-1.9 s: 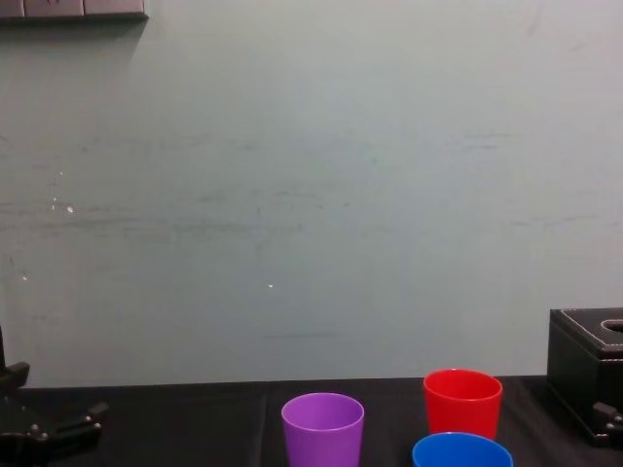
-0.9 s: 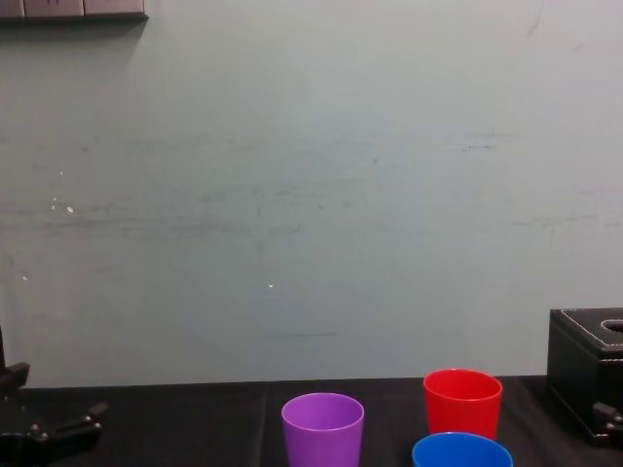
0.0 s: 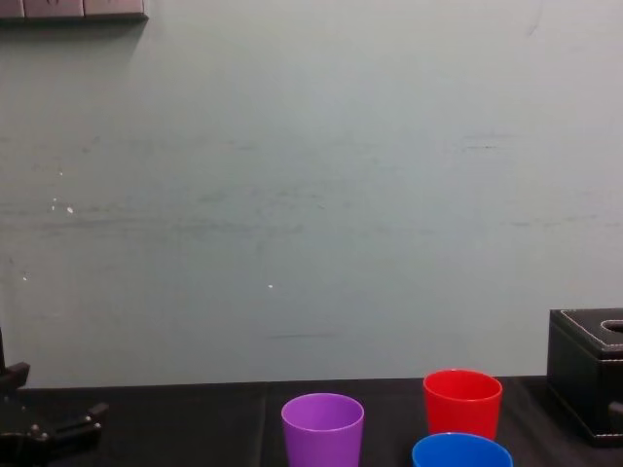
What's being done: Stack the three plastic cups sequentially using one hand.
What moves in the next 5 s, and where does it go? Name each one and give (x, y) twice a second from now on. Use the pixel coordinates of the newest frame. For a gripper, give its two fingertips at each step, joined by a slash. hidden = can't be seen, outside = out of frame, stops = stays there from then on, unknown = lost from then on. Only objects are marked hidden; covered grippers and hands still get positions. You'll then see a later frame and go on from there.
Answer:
blue plastic cup: (462, 455) (462, 455) (462, 455) (462, 455) (462, 455) (462, 455) (462, 455) (461, 455) (461, 445) (465, 398) (468, 350)
right gripper: (613, 414)/(621, 384) (544, 444)/(592, 425) (478, 465)/(556, 455) (440, 465)/(513, 449) (414, 465)/(482, 445) (408, 465)/(470, 442) (415, 465)/(464, 449) (414, 465)/(462, 449) (413, 455)/(461, 438) (417, 393)/(466, 377) (422, 332)/(472, 315)

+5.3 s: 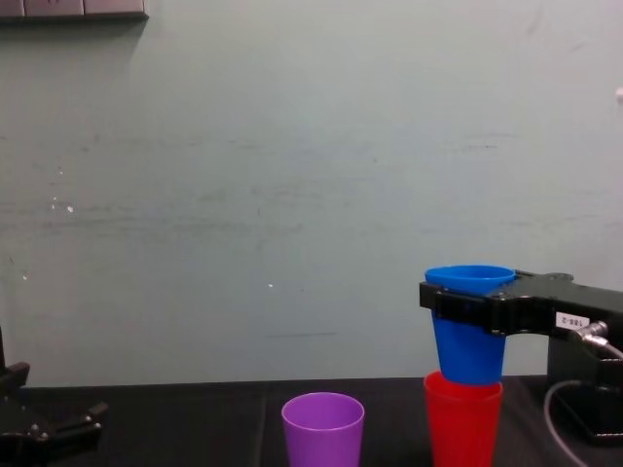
blue plastic cup: (470, 322) (467, 327) (464, 332) (461, 338) (461, 351) (460, 364) (463, 377) (465, 386) (465, 390) (465, 404) (464, 410)
right gripper: (424, 295)/(475, 278) (423, 300)/(472, 283) (421, 306)/(469, 289) (419, 313)/(466, 296) (419, 328)/(466, 309) (419, 342)/(465, 323) (421, 356)/(468, 336) (423, 366)/(470, 345) (423, 366)/(472, 345) (422, 359)/(481, 336) (422, 331)/(488, 306)

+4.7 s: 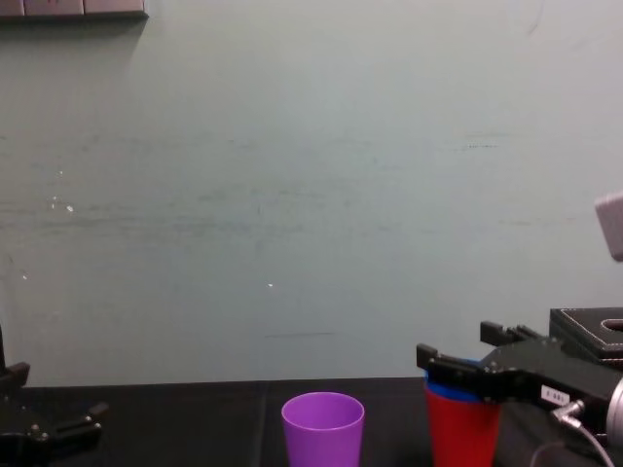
right gripper: (422, 356)/(485, 333) (418, 330)/(485, 303) (403, 350)/(469, 315) (371, 434)/(441, 390) (344, 465)/(413, 417) (319, 465)/(389, 417) (301, 458)/(371, 413) (288, 451)/(356, 409) (283, 446)/(350, 405) (280, 444)/(348, 405) (282, 441)/(344, 405)

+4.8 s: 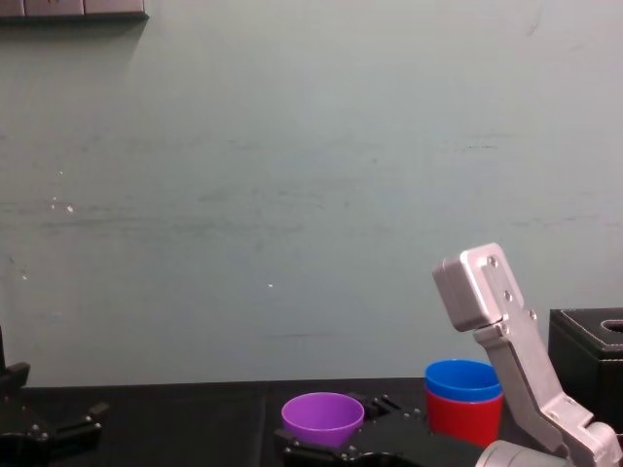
purple plastic cup: (323, 434) (323, 431) (328, 413) (344, 354) (390, 312) (439, 306) (462, 312) (468, 320) (462, 326) (465, 327) (469, 337)
right gripper: (279, 444)/(348, 405) (286, 437)/(338, 406) (293, 404)/(338, 375) (307, 331)/(351, 309) (354, 284)/(397, 266) (406, 278)/(447, 261) (429, 284)/(470, 267) (436, 292)/(477, 276) (429, 299)/(470, 282) (433, 300)/(473, 284) (437, 309)/(477, 293)

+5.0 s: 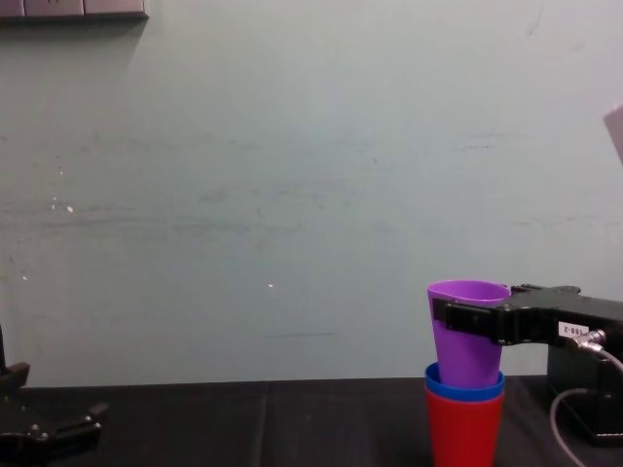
purple plastic cup: (469, 337) (464, 354) (460, 363) (463, 370) (465, 377) (467, 380) (468, 383) (469, 398) stops
right gripper: (437, 309)/(477, 293) (433, 330)/(473, 312) (429, 341)/(468, 322) (431, 349)/(470, 330) (433, 358)/(472, 337) (433, 362)/(474, 340) (431, 362)/(480, 338) (435, 367)/(501, 340) (453, 377)/(521, 347) (485, 405)/(561, 374) (508, 419)/(588, 389)

